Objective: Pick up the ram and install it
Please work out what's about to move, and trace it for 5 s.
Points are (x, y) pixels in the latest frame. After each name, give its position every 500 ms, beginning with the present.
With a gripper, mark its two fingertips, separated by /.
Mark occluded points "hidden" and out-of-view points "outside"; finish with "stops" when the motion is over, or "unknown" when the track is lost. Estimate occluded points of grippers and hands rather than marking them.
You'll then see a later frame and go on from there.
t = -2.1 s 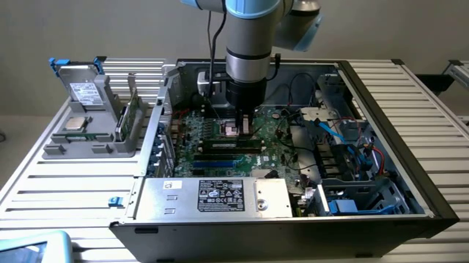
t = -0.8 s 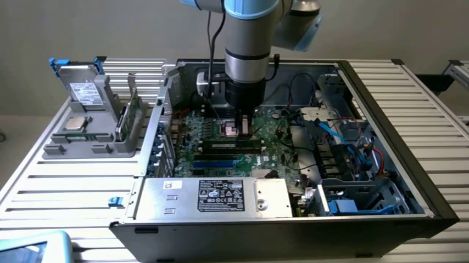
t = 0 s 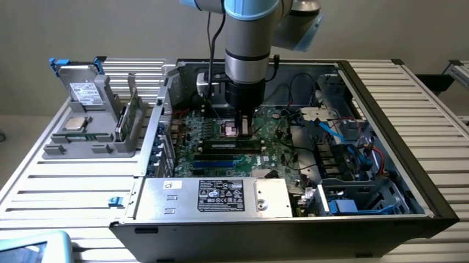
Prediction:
gripper: (240, 143)/(241, 145) (240, 143)/(241, 145) (240, 143)/(240, 145) (240, 144)/(240, 145) (240, 144)/(240, 145) (240, 144)/(240, 145) (240, 143)/(241, 146) (240, 141)/(241, 147) (241, 135)/(242, 141) stops

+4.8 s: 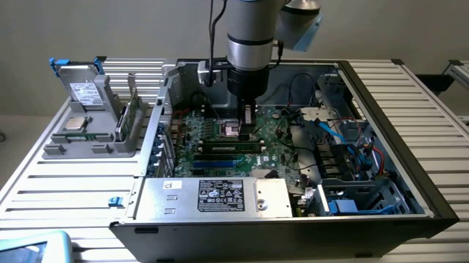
gripper: (243, 133)/(244, 139) (243, 133)/(244, 139) (243, 133)/(244, 139) (243, 136)/(243, 136) (246, 136)/(246, 137) (249, 137)/(249, 138) (250, 137)/(250, 138) (250, 138)/(250, 138) stops

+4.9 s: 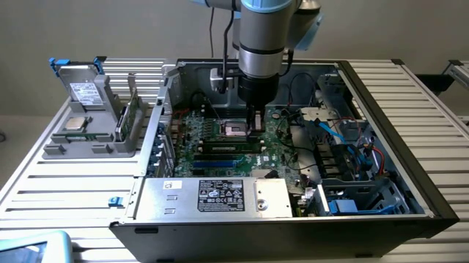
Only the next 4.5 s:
gripper: (251, 141)/(251, 141) (251, 141)/(251, 141) (251, 142)/(251, 142) (251, 142)/(251, 142) (251, 142)/(251, 143) (250, 143)/(250, 144) (249, 141)/(249, 141) (241, 140)/(241, 141) (232, 141)/(232, 141) (229, 141)/(229, 141)

